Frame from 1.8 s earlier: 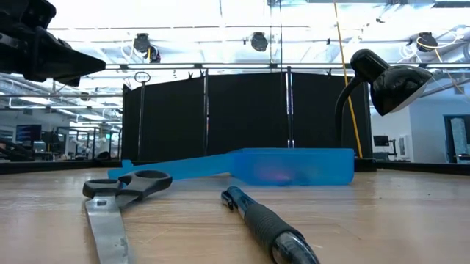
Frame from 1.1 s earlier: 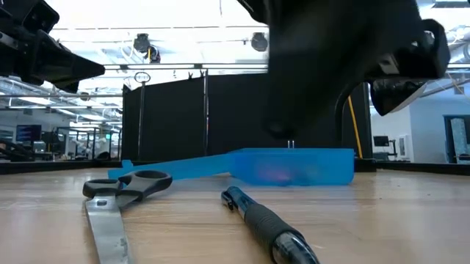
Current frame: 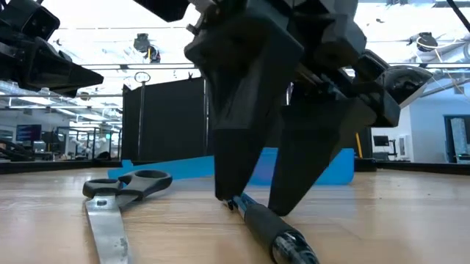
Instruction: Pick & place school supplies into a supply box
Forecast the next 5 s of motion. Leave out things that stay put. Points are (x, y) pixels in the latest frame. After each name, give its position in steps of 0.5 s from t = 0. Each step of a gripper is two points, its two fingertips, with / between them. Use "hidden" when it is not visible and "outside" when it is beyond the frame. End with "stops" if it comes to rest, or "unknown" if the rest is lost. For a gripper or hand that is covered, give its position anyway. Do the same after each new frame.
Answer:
black pen: (264, 222) (300, 222) (329, 217) (358, 213) (386, 208) (400, 205) (397, 202) (354, 181) (312, 161) (270, 140) hidden
left gripper: (103, 78)/(75, 61) (103, 78)/(75, 61) (103, 78)/(75, 61) (103, 78)/(75, 62) (103, 78)/(75, 62) (104, 78)/(75, 62) (104, 78)/(75, 62) (101, 77)/(72, 62) (98, 75)/(69, 61) (95, 73)/(66, 61) (92, 74)/(65, 61)
right gripper: (226, 199)/(279, 213) (275, 205)/(308, 210) (295, 207)/(323, 208) (315, 209)/(338, 205) (342, 211)/(359, 203) (387, 214)/(399, 206) (402, 215)/(410, 206) (357, 190)/(364, 184) (311, 166)/(318, 162) (266, 142)/(272, 140) (280, 159)/(288, 157)

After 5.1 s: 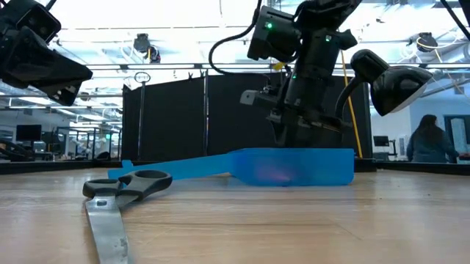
left gripper: (92, 74)/(65, 61) (92, 74)/(65, 61) (100, 71)/(70, 59) (105, 73)/(75, 60) (107, 51)/(97, 46) (109, 23)/(124, 29) (111, 12)/(146, 25) (114, 72)/(147, 78) (116, 125)/(151, 126) (117, 148)/(165, 148) (114, 172)/(169, 171)
right gripper: (282, 161)/(290, 159) (269, 143)/(275, 139) (276, 89)/(281, 86) (312, 67)/(328, 65) (335, 69)/(353, 65) (352, 74)/(370, 68) (368, 77)/(384, 69) (374, 74)/(389, 64) (380, 72)/(393, 60) (383, 74)/(393, 61) (385, 76)/(394, 62)

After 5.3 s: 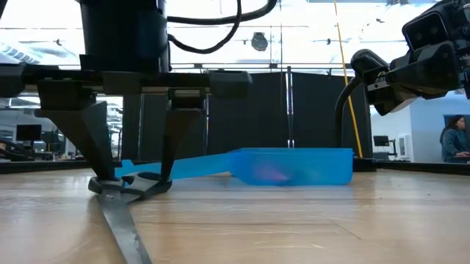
black-handled scissors: (123, 205) (131, 206) (159, 207) (245, 210) (300, 215) (310, 219) (295, 219) (294, 219) stops
left gripper: (110, 186)/(163, 185) (120, 189)/(171, 194) (156, 192)/(207, 199) (234, 192)/(259, 194) (277, 194)/(296, 193) (283, 194)/(318, 191) (271, 182)/(323, 165) (278, 189)/(323, 170) (270, 185)/(321, 171) (264, 176)/(316, 161) (261, 167)/(314, 152)

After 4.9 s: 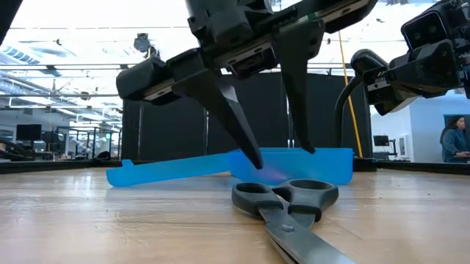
black-handled scissors: (291, 220) (291, 220) (291, 220) (278, 221) (273, 221) (275, 221) (282, 221) (269, 218) (250, 209) (258, 168) (272, 120)
left gripper: (259, 168)/(312, 153) (269, 166)/(324, 147) (246, 183)/(327, 159) (240, 197)/(312, 191) (238, 197)/(291, 195) (236, 196)/(279, 196) (234, 194)/(273, 195) (240, 191)/(271, 192) (256, 186)/(270, 185) (262, 154)/(271, 154) (266, 115)/(274, 116)

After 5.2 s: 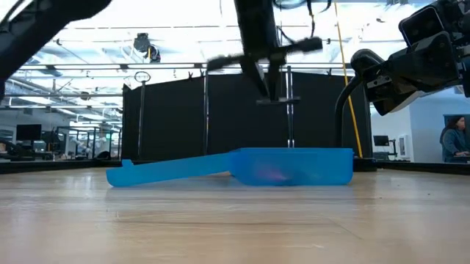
left gripper: (267, 100)/(275, 100) (262, 120)/(269, 120) (258, 140)/(263, 140) (259, 135)/(267, 135) (269, 94)/(285, 92) outside outside outside outside outside outside
right gripper: (384, 72)/(392, 59) (384, 72)/(392, 60) (385, 72)/(392, 61) (385, 74)/(392, 61) (384, 77)/(393, 62) (414, 58)/(405, 53) outside outside outside outside outside

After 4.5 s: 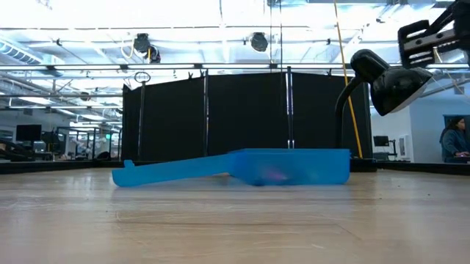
left gripper: outside outside outside (125, 6)/(95, 2) (103, 10)/(78, 3) (108, 35)/(79, 29) (111, 56)/(81, 47) (104, 56)/(76, 46) (99, 55)/(72, 45) (97, 54)/(71, 45) (98, 51)/(72, 43)
right gripper: outside outside outside (354, 46)/(370, 44) (348, 37)/(371, 34) (359, 26)/(381, 26) (362, 30)/(384, 29) (364, 37)/(385, 35) (367, 44)/(388, 40) (369, 51)/(389, 47) (356, 58)/(378, 53)

